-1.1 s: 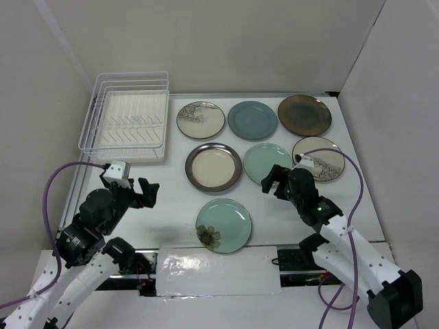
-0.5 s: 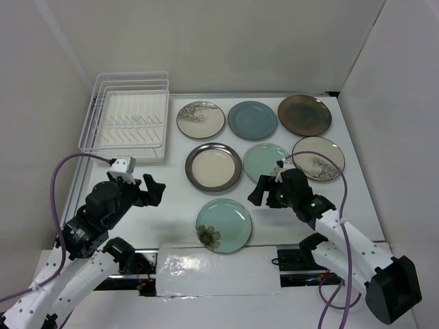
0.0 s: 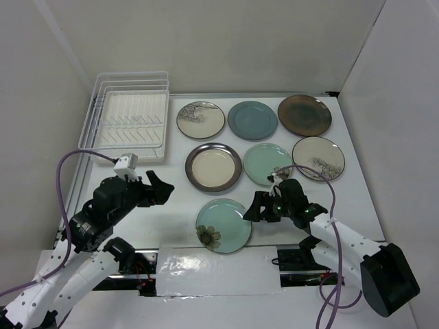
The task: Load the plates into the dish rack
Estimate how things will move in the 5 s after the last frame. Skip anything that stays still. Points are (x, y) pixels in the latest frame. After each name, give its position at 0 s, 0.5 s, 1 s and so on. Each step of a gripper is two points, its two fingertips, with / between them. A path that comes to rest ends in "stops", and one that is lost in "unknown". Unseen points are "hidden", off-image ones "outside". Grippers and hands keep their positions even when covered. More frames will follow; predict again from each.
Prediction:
light green plate with flower: (224, 225) (224, 225) (224, 225) (225, 216) (221, 203) (220, 201) (220, 200) (219, 199) (189, 175) (152, 142) (114, 109)
robot's left gripper: (153, 187)/(173, 186) (154, 192)/(174, 191) (158, 197)/(177, 196) (169, 202)/(186, 203) (183, 200)/(195, 203) (193, 199)/(200, 202) (198, 200)/(203, 201) (201, 201)/(203, 201) (189, 194)/(192, 194) (148, 127)/(153, 127) (92, 105)/(97, 104)
robot's right gripper: (243, 217)/(257, 217) (240, 219)/(248, 219) (247, 220)/(247, 220) (247, 208)/(247, 208) (243, 195)/(243, 195) (243, 193)/(243, 193) (242, 192)/(242, 192) (241, 190)/(242, 190) (237, 182)/(247, 181) (244, 179)/(256, 178) (243, 187)/(254, 187)

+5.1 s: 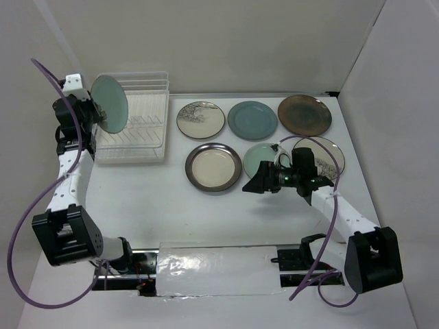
light green plate with flower: (109, 104) (98, 105) (91, 101) (90, 104) (95, 116) (97, 121) stops
robot's left gripper: (90, 104)/(94, 103) (75, 98)/(80, 98) (71, 89)/(75, 89) (71, 92)/(76, 92) (80, 110)/(84, 111) (70, 106)/(86, 106) (77, 89)/(103, 81) (153, 142)/(173, 139) (148, 164)/(168, 161) (148, 175)/(168, 172) (147, 175)/(167, 173)

